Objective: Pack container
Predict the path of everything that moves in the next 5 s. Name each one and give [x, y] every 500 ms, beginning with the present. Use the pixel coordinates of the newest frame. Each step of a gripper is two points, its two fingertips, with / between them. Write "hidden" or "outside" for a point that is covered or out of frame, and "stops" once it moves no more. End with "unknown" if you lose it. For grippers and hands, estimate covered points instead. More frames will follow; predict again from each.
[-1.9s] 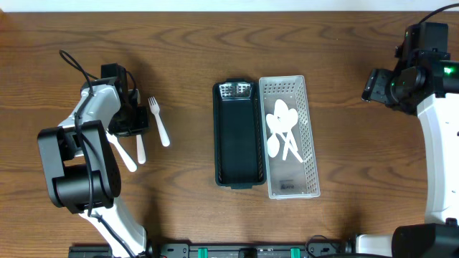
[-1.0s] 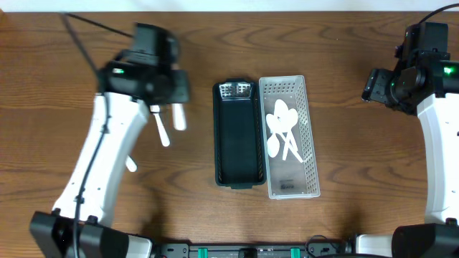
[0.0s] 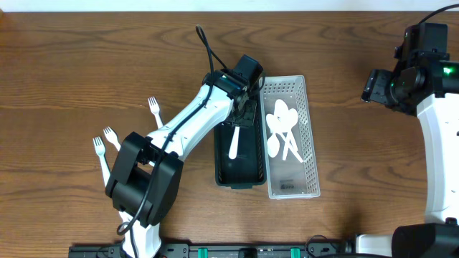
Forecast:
white plastic fork: [159, 122] [159, 122] [159, 122] [159, 122] [159, 122] [159, 122] [159, 122] [160, 122] [169, 122] [216, 112] [230, 132]
robot's left gripper: [230, 118]/[246, 121] [170, 76]/[201, 74] [134, 95]/[161, 88] [140, 109]/[166, 102] [143, 120]/[169, 113] [144, 121]/[170, 114] [152, 120]/[165, 117] [157, 119]/[160, 118] [161, 110]/[163, 110] [223, 107]/[225, 107] [227, 123]/[239, 125]

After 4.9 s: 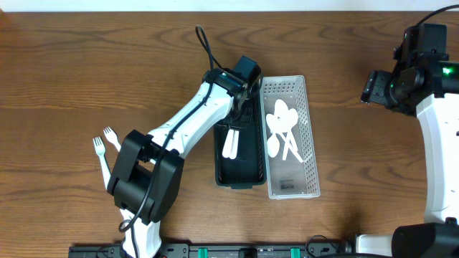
white plastic fork: [232, 132] [224, 135] stops
robot's left gripper: [230, 124]/[235, 125] [215, 118]/[239, 123] [111, 105]/[148, 92] [93, 145]/[122, 122] [102, 155]/[128, 133] [106, 158]/[132, 137] [113, 152]/[126, 142] [117, 149]/[122, 145] [118, 148]/[121, 146] [119, 146]/[120, 146] [114, 151]/[125, 142]
robot's right gripper: [367, 92]/[399, 102] [367, 92]/[399, 102] [367, 93]/[400, 102] [367, 94]/[400, 103] [366, 96]/[400, 105] [366, 97]/[400, 106] [366, 97]/[400, 106] [366, 98]/[400, 106] [366, 101]/[399, 110] stops

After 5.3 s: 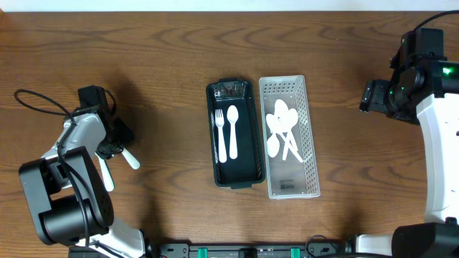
white plastic fork: [121, 148] [121, 148] [122, 147] [123, 147] [137, 146] [172, 142] [206, 138] [227, 137] [226, 141] stops
robot's left gripper: [114, 150]/[125, 141] [112, 143]/[123, 134] [109, 140]/[120, 131] [107, 139]/[116, 132] [109, 137]/[114, 133] [114, 129]/[120, 126] [195, 105]/[202, 104] [229, 118]/[235, 118] [221, 121]/[239, 123] [107, 87]/[142, 73] [64, 148]/[92, 124]

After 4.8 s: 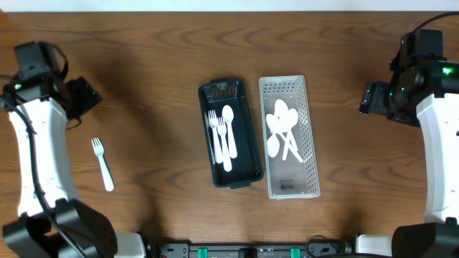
pale mint plastic fork: [103, 164] [103, 164] [103, 164] [103, 164] [104, 164] [105, 164] [111, 155] [150, 128] [222, 118] [225, 126] [227, 127]
robot's left gripper: [58, 125]/[89, 101] [78, 164]/[105, 142] [84, 168]/[111, 147] [87, 170]/[115, 151] [96, 163]/[111, 153] [101, 159]/[106, 156] [104, 161]/[106, 160] [152, 111]/[154, 111] [223, 113]/[225, 113] [221, 119]/[229, 120] [215, 113]/[228, 115]

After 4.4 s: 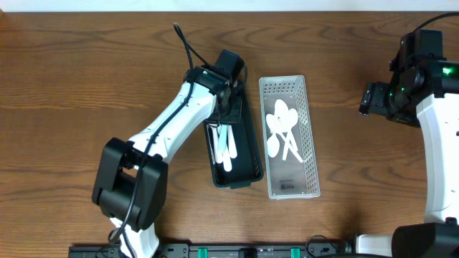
white plastic spoon: [229, 131] [229, 131] [229, 131] [229, 131] [232, 131] [237, 131] [242, 131] stops
white plastic fork: [215, 136] [215, 136] [215, 136] [215, 136] [217, 136] [220, 135] [225, 133] stops
pale mint plastic fork: [225, 125] [226, 127] [228, 128] [229, 129] [230, 129] [234, 129] [240, 128] stops
robot's left gripper: [224, 119]/[227, 119] [219, 119]/[231, 120] [163, 83]/[178, 80] [172, 101]/[172, 101] [195, 104]/[195, 104] [207, 106]/[208, 106] [178, 100]/[203, 98] [119, 71]/[158, 64] [104, 64]/[146, 57] [97, 102]/[139, 93] [102, 144]/[143, 137]
robot's right gripper: [365, 107]/[400, 116] [365, 107]/[400, 116] [365, 107]/[400, 116] [365, 107]/[400, 116] [365, 107]/[400, 116] [365, 107]/[400, 116] [362, 102]/[403, 112] [351, 48]/[393, 52] [356, 30]/[401, 33] [369, 90]/[416, 97] [362, 126]/[406, 133]

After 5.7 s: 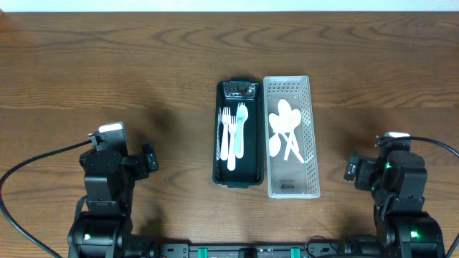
robot's left gripper: [103, 145]/[143, 138] [103, 145]/[143, 138] [103, 146]/[144, 138] [103, 146]/[144, 138] [103, 146]/[144, 138] [102, 146]/[143, 139] [101, 163]/[141, 155] [106, 150]/[145, 142] [109, 149]/[148, 144] stops
robot's right gripper: [354, 153]/[397, 159] [351, 158]/[395, 162] [341, 140]/[381, 142] [332, 144]/[372, 141] stops

